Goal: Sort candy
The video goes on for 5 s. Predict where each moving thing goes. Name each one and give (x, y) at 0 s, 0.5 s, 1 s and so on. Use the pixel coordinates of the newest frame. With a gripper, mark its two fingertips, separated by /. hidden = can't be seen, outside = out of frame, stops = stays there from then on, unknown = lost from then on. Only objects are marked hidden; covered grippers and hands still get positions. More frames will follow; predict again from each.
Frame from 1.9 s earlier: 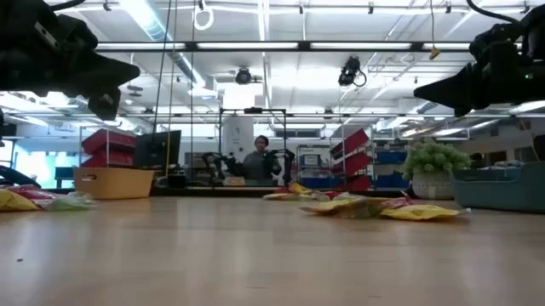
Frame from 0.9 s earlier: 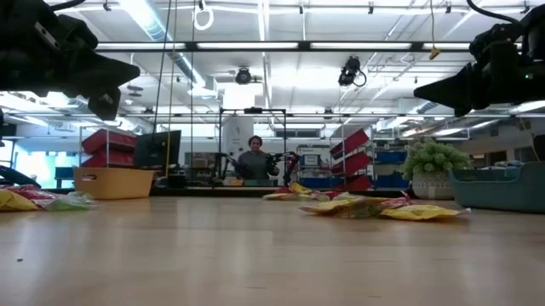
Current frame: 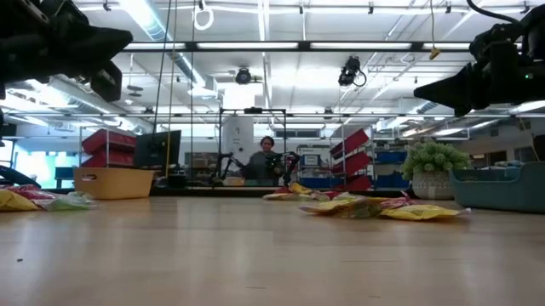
yellow candy packet: (12, 201) (12, 201) (12, 201) (12, 201) (12, 201) (19, 181) (103, 127) (124, 126) (122, 142) hidden hidden
robot's left gripper: (131, 40)/(130, 40) (137, 69)/(137, 69) (83, 114)/(83, 113) outside outside outside (114, 105)/(114, 105) (126, 121)/(127, 121) (126, 134)/(126, 134) (119, 166)/(119, 166) (116, 168)/(119, 170)

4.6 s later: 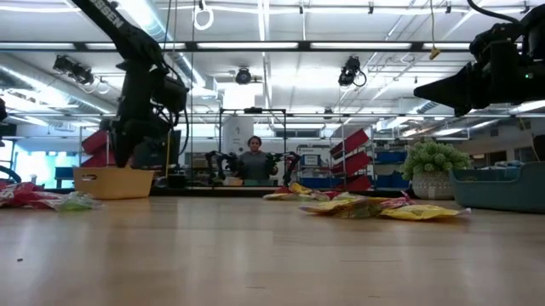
yellow candy packet: hidden hidden hidden hidden hidden hidden hidden hidden (102, 125) (118, 145) (118, 163)
robot's left gripper: (118, 168)/(118, 168) (114, 168)/(117, 169) (138, 129)/(138, 129) (91, 105)/(91, 105) outside outside outside outside (120, 117)/(120, 117) (121, 138)/(121, 138) (128, 176)/(128, 176)
robot's right gripper: (416, 93)/(416, 93) (416, 93)/(416, 93) (415, 93)/(415, 93) (415, 80)/(415, 80) (415, 75)/(415, 76) (415, 75)/(415, 76) (415, 75)/(415, 76) (415, 75)/(415, 76) (416, 74)/(415, 75) (413, 73)/(412, 74) (411, 72)/(410, 74)

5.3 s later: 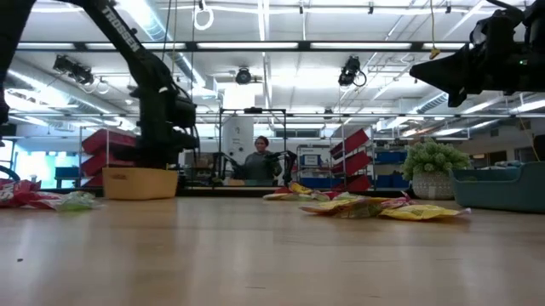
yellow plastic basket: (140, 184) (174, 184) (201, 184) stops
robot's left gripper: (159, 187)/(159, 187) (213, 194)/(213, 194) (221, 174)/(227, 170) (224, 137)/(225, 137) (236, 113)/(237, 113) (200, 134)/(200, 134) (179, 161)/(179, 161) (188, 177)/(188, 177) (204, 172)/(204, 172) (211, 168)/(211, 168) (217, 166)/(217, 166)
robot's right gripper: (411, 71)/(410, 73) (411, 68)/(411, 70) (409, 66)/(409, 68) (376, 65)/(377, 68) (317, 107)/(319, 108) (297, 150)/(302, 150) (291, 174)/(296, 174) (293, 176)/(299, 175) (292, 172)/(300, 170) (298, 181)/(303, 179) (299, 194)/(302, 192)

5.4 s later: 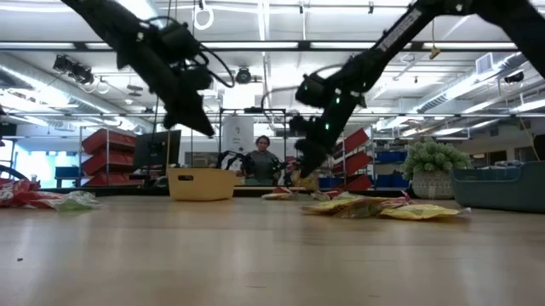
yellow plastic basket: (201, 184) (201, 184) (203, 184) (204, 184) (204, 184) (229, 184) (236, 183) (239, 183) (242, 184) (246, 185) (247, 185)
yellow candy packet: (305, 180) (274, 136) (260, 127) (249, 120) (250, 121) (250, 141) hidden hidden hidden hidden hidden
robot's left gripper: (210, 135)/(210, 135) (162, 168)/(162, 168) (192, 173)/(192, 173) (172, 170)/(172, 170) (182, 200)/(182, 200) (216, 185)/(216, 185) (200, 147)/(200, 147) (191, 152)/(191, 152) (196, 143)/(196, 143) (200, 137)/(200, 137) (199, 139)/(199, 139)
robot's right gripper: (302, 176)/(302, 176) (272, 129)/(272, 129) (249, 111)/(249, 111) (246, 112)/(246, 112) (249, 113)/(249, 113) (249, 121)/(249, 121) (237, 165)/(237, 165) (241, 178)/(243, 174) (260, 122)/(263, 120) (297, 173)/(299, 173) (289, 179)/(291, 179)

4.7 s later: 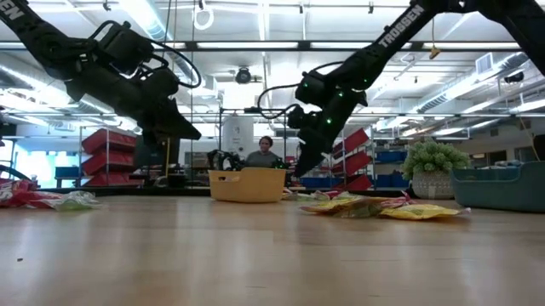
yellow candy packet: (280, 196) (280, 196) (284, 194) (264, 147) (242, 165) hidden hidden hidden hidden hidden hidden
yellow candy packet: (339, 206) (339, 206) (339, 206) (339, 206) (339, 206) (339, 206) (339, 206) (338, 205) (334, 203) (330, 200) (325, 198)
robot's right gripper: (295, 175)/(296, 175) (290, 193)/(293, 192) (298, 191)/(298, 191) (280, 143)/(280, 143) (259, 161)/(259, 161) (259, 160)/(260, 159) (278, 157)/(278, 157) (348, 184)/(341, 186) (396, 215)/(367, 207) (382, 209)/(379, 208) (372, 187)/(360, 183)

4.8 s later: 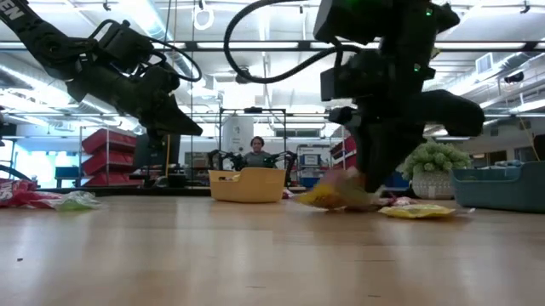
yellow candy packet: (328, 196) (321, 200) (314, 203) (309, 205) (307, 205) (280, 189) (254, 165) hidden hidden hidden hidden
robot's right gripper: (371, 189)/(365, 187) (341, 178)/(328, 174) (309, 173)/(304, 173) (316, 190)/(312, 191) (311, 206)/(308, 207) (264, 141)/(264, 141) (266, 156)/(266, 156) (264, 150)/(271, 151) (259, 179)/(259, 179) (258, 151)/(261, 151) (335, 124)/(333, 133)

